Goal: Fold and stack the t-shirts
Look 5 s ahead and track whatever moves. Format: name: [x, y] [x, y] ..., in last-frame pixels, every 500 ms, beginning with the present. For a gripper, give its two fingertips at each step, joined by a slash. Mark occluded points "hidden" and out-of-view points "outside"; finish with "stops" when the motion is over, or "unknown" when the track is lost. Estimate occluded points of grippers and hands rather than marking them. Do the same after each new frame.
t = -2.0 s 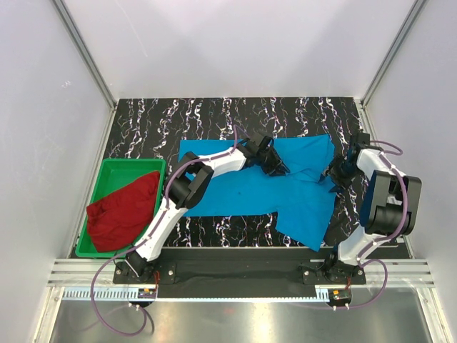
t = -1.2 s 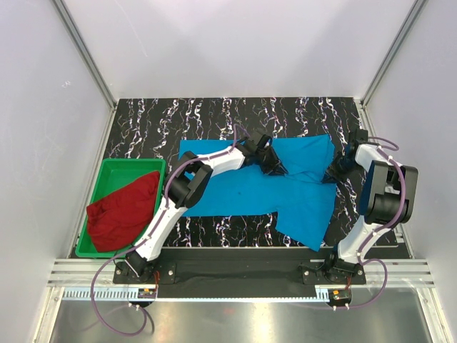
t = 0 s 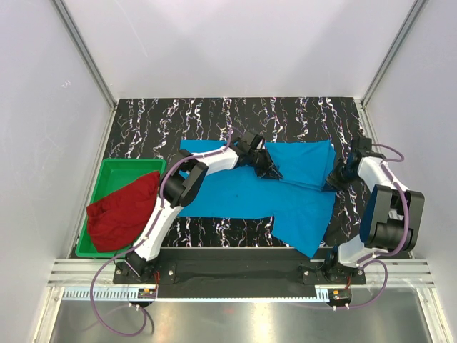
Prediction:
robot's left gripper: [282, 177]/[282, 177] [276, 180]/[281, 176] [251, 160]/[256, 158] [277, 178]/[284, 178] [274, 180]/[282, 180] [277, 183]/[282, 184] [276, 184]/[278, 184] [271, 180]/[279, 180] [277, 182]/[285, 182] [274, 185]/[280, 185] [276, 185]/[276, 185]
robot's right gripper: [323, 189]/[323, 189] [320, 196]/[327, 202] [322, 170]/[328, 177] [318, 182]/[326, 191] [317, 185]/[326, 194] [316, 184]/[323, 192] [310, 185]/[312, 187] [307, 191]/[308, 193] [310, 185]/[314, 189] stops

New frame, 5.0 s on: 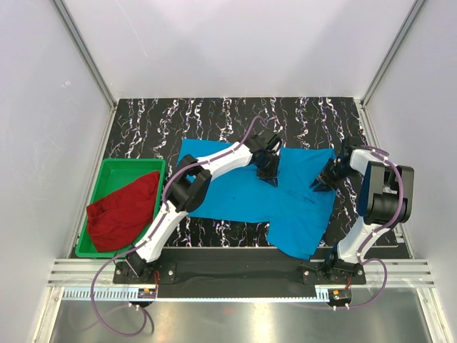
blue t-shirt: [258, 190] [258, 190] [258, 190] [258, 190] [274, 178] [275, 174] [267, 163] stops
robot's left gripper: [276, 185]/[276, 185] [273, 186]/[274, 186] [265, 169]/[272, 170] [215, 158]/[222, 157] [208, 153]/[216, 152] [209, 147]/[217, 145] [204, 135]/[211, 132] [198, 139]/[207, 137] [182, 204]/[189, 204] stops
robot's right gripper: [311, 187]/[314, 190] [312, 188]/[315, 190] [321, 169]/[329, 176] [319, 159]/[328, 167] [323, 135]/[332, 142] [317, 131]/[327, 138] [308, 121]/[319, 129] [316, 125]/[332, 136] [311, 177]/[327, 188] [312, 184]/[328, 196] [312, 185]/[328, 197]

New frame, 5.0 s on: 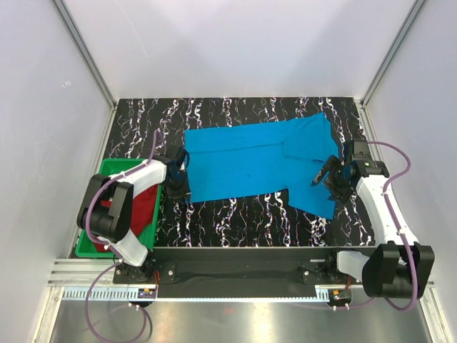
robot's left gripper: [183, 202]/[188, 201] [184, 201]/[184, 201] [180, 201]/[188, 199] [182, 201]/[187, 200] [185, 200]/[188, 199] [187, 199]/[187, 199] [188, 198]/[188, 198] [188, 197]/[188, 197] [186, 199]/[186, 199] [184, 198]/[184, 198] [187, 175]/[187, 175]
robot's right gripper: [313, 185]/[329, 197] [322, 190]/[337, 205] [322, 192]/[336, 206] [321, 193]/[336, 206] [322, 192]/[336, 206] [324, 190]/[341, 206] [331, 197]/[340, 206] [330, 199]/[335, 204] [332, 204]/[332, 204] [337, 197]/[337, 197] [337, 165]/[337, 165]

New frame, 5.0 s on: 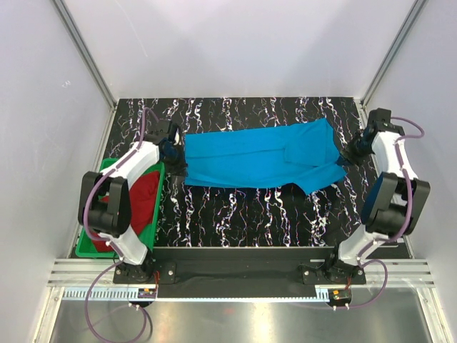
robot's left gripper: [187, 175]/[187, 175] [185, 165]/[185, 165] [182, 164]/[182, 164] [183, 164]/[183, 164] [183, 163]/[183, 163] [184, 163]/[184, 163] [184, 162]/[184, 162] [184, 162]/[184, 162] [183, 161]/[186, 160] [187, 151]/[191, 149] [209, 169]/[211, 168]
robot's right gripper: [337, 163]/[337, 163] [333, 146]/[333, 146] [329, 139]/[329, 139] [327, 137]/[327, 137] [326, 137]/[326, 137] [325, 137]/[325, 137] [324, 136]/[324, 136] [323, 137]/[323, 137] [322, 134]/[324, 137] [310, 132]/[316, 137] [268, 152]/[271, 153]

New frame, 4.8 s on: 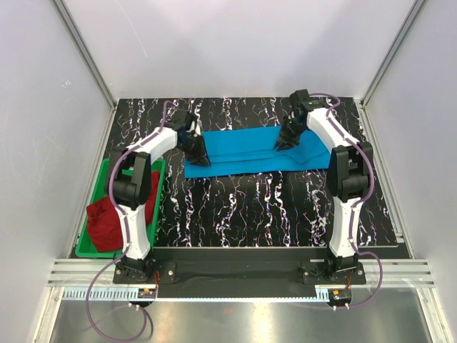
robot's left gripper: [207, 165]/[210, 164] [208, 170]/[210, 170] [207, 170]/[209, 170] [207, 170]/[209, 170] [208, 167]/[210, 166] [206, 171]/[208, 171] [206, 172]/[208, 171] [205, 172]/[207, 172] [207, 173]/[210, 172] [262, 162]/[267, 162] [254, 166]/[261, 164]
robot's right gripper: [275, 149]/[278, 150] [262, 158]/[266, 159] [262, 162]/[266, 164] [260, 146]/[265, 147] [268, 151]/[272, 152] [277, 155]/[278, 155] [280, 153]/[281, 153] [281, 140]/[284, 141] [311, 147]/[321, 157] [322, 147]/[326, 153] [324, 161]/[327, 164]

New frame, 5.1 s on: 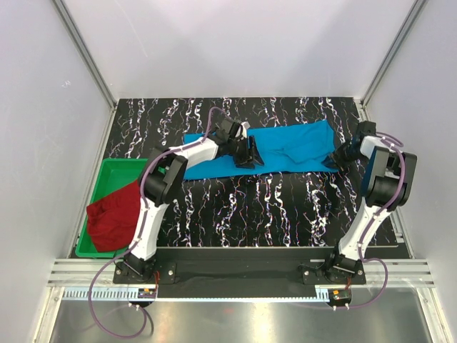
robot's left gripper: [255, 167]/[264, 164] [288, 166]/[295, 163] [293, 169]/[299, 165] [289, 171]/[296, 167] [296, 169]/[298, 167] [300, 160]/[300, 160] [298, 156]/[298, 156] [297, 154]/[297, 154] [282, 144]/[286, 139] [257, 138]/[264, 134] [225, 161]/[233, 162]
robot's right gripper: [323, 163]/[325, 166] [326, 153]/[333, 163] [326, 153]/[333, 163] [326, 152]/[334, 162] [326, 153]/[333, 163] [325, 158]/[328, 163] [324, 159]/[327, 164] [326, 153]/[326, 153] [316, 132]/[318, 137] [321, 119]/[326, 129] [307, 154]/[318, 168]

